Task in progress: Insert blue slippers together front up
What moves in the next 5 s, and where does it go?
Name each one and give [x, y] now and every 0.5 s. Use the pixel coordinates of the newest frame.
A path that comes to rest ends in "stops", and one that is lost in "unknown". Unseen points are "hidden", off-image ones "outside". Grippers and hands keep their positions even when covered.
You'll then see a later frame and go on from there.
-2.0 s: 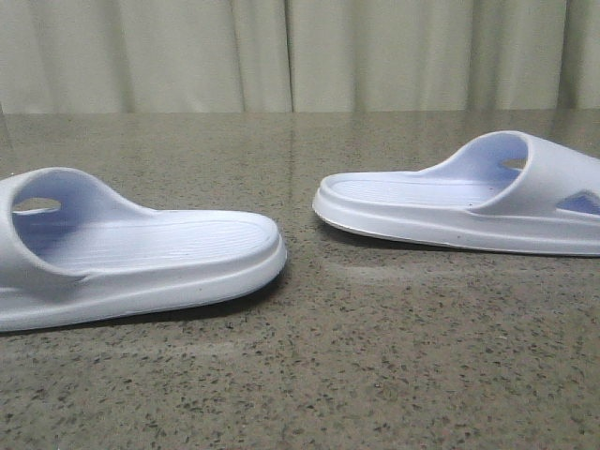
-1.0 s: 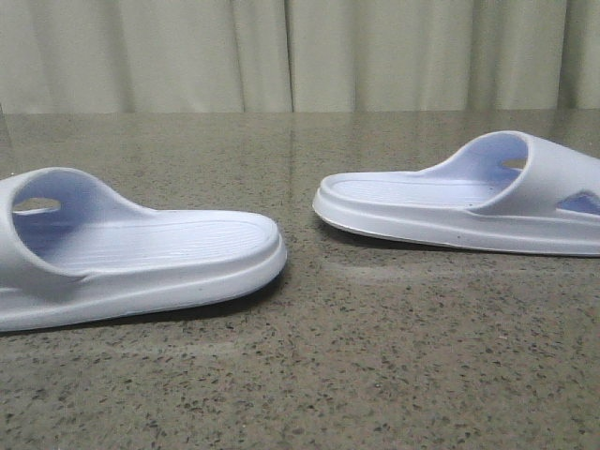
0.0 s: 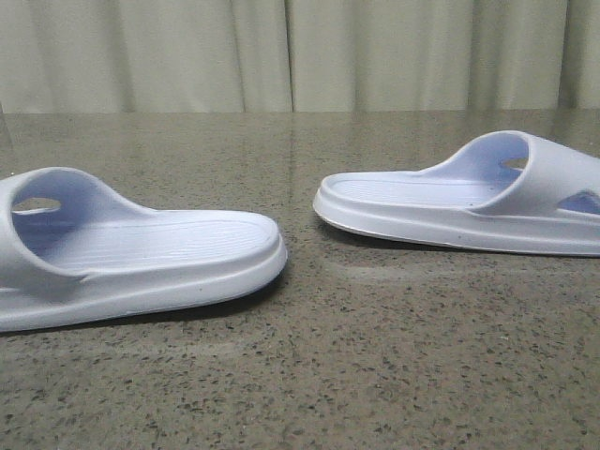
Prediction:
pale blue slipper: [118, 253] [118, 253] [118, 253] [118, 253] [118, 253] [118, 253] [118, 253] [119, 253] [121, 251] [126, 226] [125, 174]

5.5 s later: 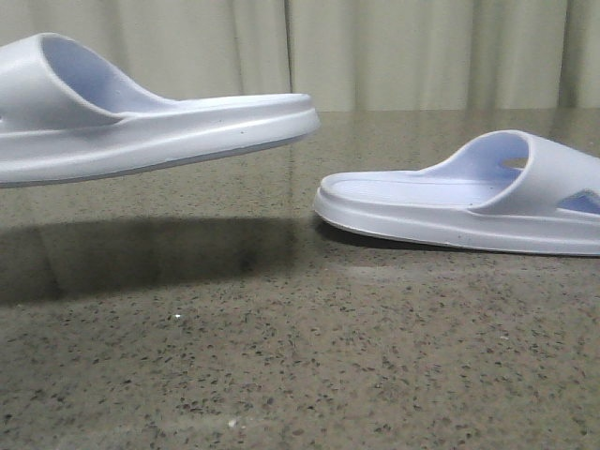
pale blue slipper: [123, 123] [123, 124] [123, 126] [123, 127] [123, 127] [123, 128] [123, 129] [123, 130] [130, 116] [141, 94] [149, 83]
pale blue slipper: [478, 201] [478, 201] [478, 201] [477, 200] [472, 199] [471, 172] [473, 105] [476, 37] [425, 23] [371, 18] [328, 16]

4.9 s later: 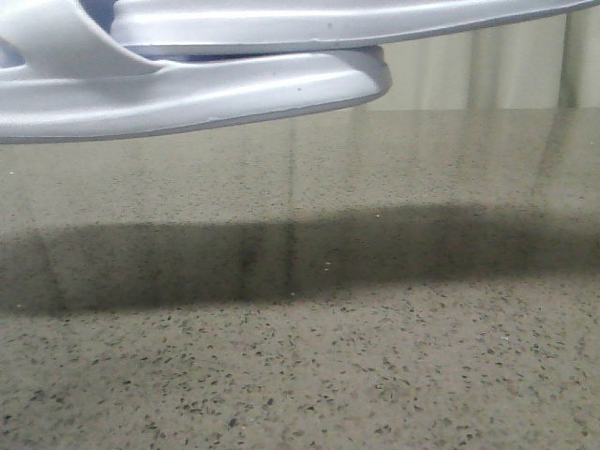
pale blue slipper: [150, 77] [147, 110] [145, 142] [142, 160] [142, 117] [142, 74] [145, 44] [150, 33] [129, 90] [124, 84] [123, 93]
pale blue slipper: [328, 13] [326, 27] [325, 41] [314, 49] [269, 31] [224, 13] [197, 3] hidden [261, 33] [258, 29] [267, 34]

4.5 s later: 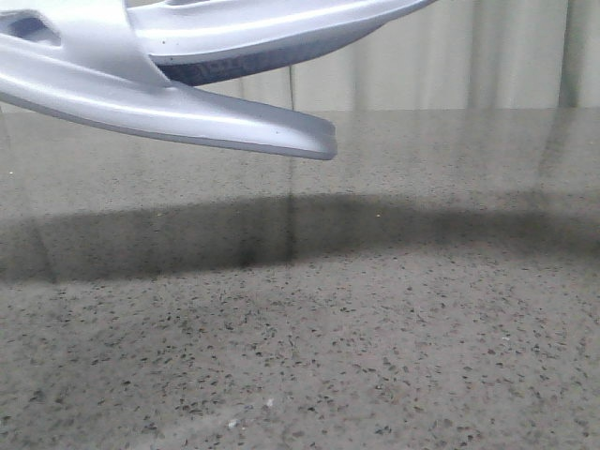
pale blue slipper: [124, 84] [123, 93] [126, 98] [142, 81] [172, 71] [150, 82] [164, 136] [178, 189] [178, 210] [178, 226] [178, 224]
pale blue slipper: [258, 29] [267, 34] [286, 43] [319, 36] [361, 22] [333, 32] [347, 81] [361, 129] [349, 156] [331, 162] [335, 168]

